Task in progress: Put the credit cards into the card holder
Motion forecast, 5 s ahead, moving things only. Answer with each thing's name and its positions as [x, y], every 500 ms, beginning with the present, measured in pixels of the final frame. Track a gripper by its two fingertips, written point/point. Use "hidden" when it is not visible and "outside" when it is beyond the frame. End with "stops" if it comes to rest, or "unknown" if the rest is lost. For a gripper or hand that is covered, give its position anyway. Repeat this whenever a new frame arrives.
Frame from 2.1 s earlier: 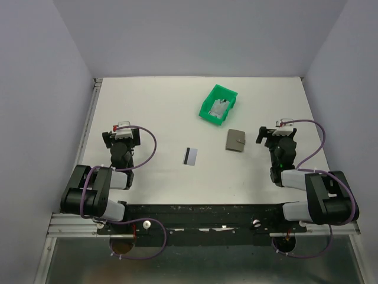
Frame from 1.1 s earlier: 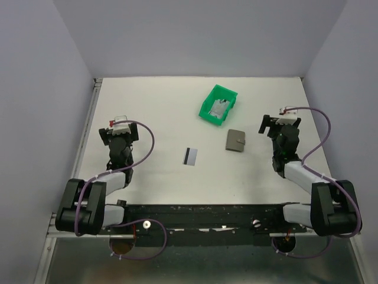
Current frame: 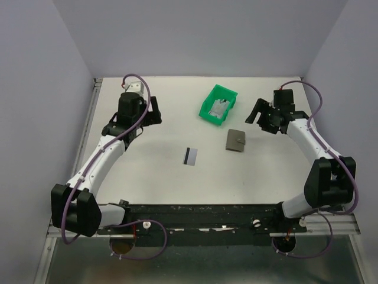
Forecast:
grey card holder wallet: [236, 140] [236, 140] [235, 140] [232, 140] [230, 140] [230, 140] [230, 140] [230, 140] [227, 140] [226, 142] [225, 143]
robot's left gripper: [141, 116]/[160, 113] [165, 129]/[182, 129] [166, 130]/[184, 129] [167, 130]/[184, 129] [173, 128]/[189, 128] [177, 128]/[193, 129] [178, 129]/[193, 130] [179, 130]/[194, 131] [179, 131]/[194, 131] [183, 131]/[197, 131] [183, 135]/[196, 135]
robot's right gripper: [247, 122]/[261, 129] [241, 136]/[253, 143] [239, 135]/[247, 140] [240, 136]/[240, 136] [240, 127]/[240, 127] [234, 133]/[242, 138] [232, 136]/[242, 141] [231, 134]/[240, 140] [234, 139]/[235, 139] [232, 137]/[237, 140] [228, 140]/[237, 145]

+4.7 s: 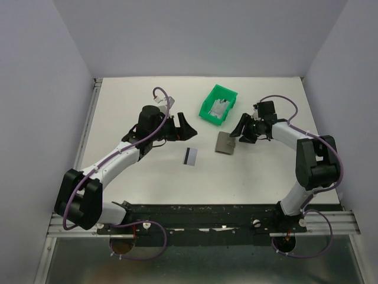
grey card holder wallet: [226, 143] [225, 143] [225, 143] [223, 142] [222, 141] [221, 140] [223, 139] [226, 136] stops
robot's left gripper: [183, 132]/[197, 132] [187, 133]/[199, 133] [205, 136]/[215, 135] [210, 140]/[219, 140] [212, 142]/[221, 140] [216, 144]/[218, 144] [217, 139]/[217, 139] [222, 147]/[222, 147] [220, 140]/[220, 140] [223, 142]/[223, 142] [225, 142]/[225, 142]
robot's right gripper: [231, 136]/[239, 140] [228, 144]/[236, 149] [227, 143]/[234, 149] [229, 147]/[230, 148] [228, 147]/[228, 147] [227, 147]/[227, 147] [232, 133]/[237, 135] [231, 136]/[238, 139] [231, 138]/[238, 142] [229, 139]/[236, 143] [228, 139]/[235, 143]

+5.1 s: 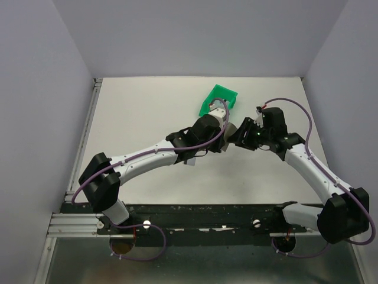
grey card holder wallet: [228, 137] [229, 136] [229, 135] [230, 133] [230, 133] [229, 134] [231, 145] [222, 153] [221, 145] [222, 140] [221, 137]
robot's left gripper: [224, 143]/[224, 143] [224, 142]/[224, 142] [223, 141]/[223, 141] [224, 138]/[224, 138] [225, 139]/[225, 139] [223, 139]/[223, 139] [207, 134]/[221, 137] [196, 132]/[213, 136] [188, 142]/[204, 144] [195, 133]/[205, 133] [204, 133]/[208, 132]
robot's right gripper: [229, 140]/[236, 143] [238, 146]/[244, 149] [239, 138]/[246, 141] [235, 137]/[243, 140] [235, 137]/[240, 139] [238, 138]/[238, 138] [237, 139]/[237, 139] [230, 144]/[230, 144] [228, 139]/[228, 139] [231, 126]/[231, 126] [231, 127]/[231, 127]

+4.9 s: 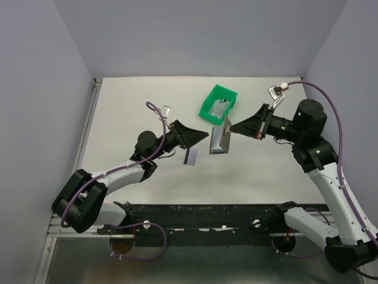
grey card holder wallet: [221, 137] [221, 137] [221, 136] [221, 136] [222, 137] [220, 132] [213, 140] [210, 155] [214, 162] [217, 165] [218, 168]
robot's left gripper: [203, 132]/[207, 132] [209, 136]/[209, 134] [210, 136]/[210, 132] [213, 135]/[212, 132] [216, 135]/[216, 134] [212, 131]/[212, 131] [206, 126]/[206, 126] [202, 146]/[202, 146] [208, 156]/[208, 156] [211, 156]/[211, 156] [212, 158]/[212, 158]
robot's right gripper: [231, 128]/[231, 128] [231, 125]/[231, 125] [231, 125]/[231, 125] [231, 124]/[231, 124] [232, 127]/[232, 127] [237, 134]/[241, 135] [244, 133]/[252, 134] [230, 139]/[234, 140] [223, 151]/[224, 152] [214, 166]/[214, 166] [215, 170]/[215, 170]

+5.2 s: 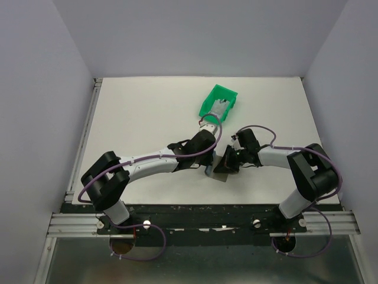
robot's left gripper: [212, 159]/[212, 159] [212, 158]/[214, 159] [214, 158]/[214, 158] [211, 159]/[211, 159] [209, 162]/[209, 162] [211, 160]/[211, 160] [212, 160]/[212, 160] [209, 161]/[209, 161] [205, 163]/[205, 163] [192, 164]/[200, 165] [189, 150]/[199, 152]
robot's right gripper: [215, 170]/[215, 170] [215, 170]/[215, 170] [215, 170]/[215, 170] [219, 164]/[220, 164] [218, 163]/[224, 166] [215, 161]/[224, 165] [215, 161]/[221, 164] [221, 165]/[221, 165] stops

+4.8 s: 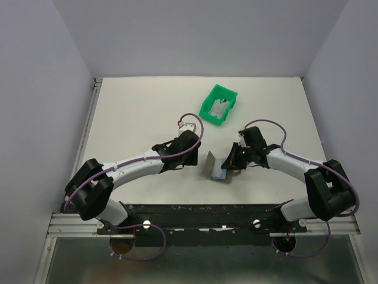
robot's left gripper: [186, 157]/[197, 158] [208, 150]/[212, 151] [223, 165]/[223, 165] [221, 171]/[221, 171] [219, 174]/[219, 174] [218, 175]/[218, 175] [212, 172]/[212, 172] [199, 161]/[199, 161] [213, 152]/[213, 152] [227, 168]/[227, 168] [227, 170]/[227, 170]

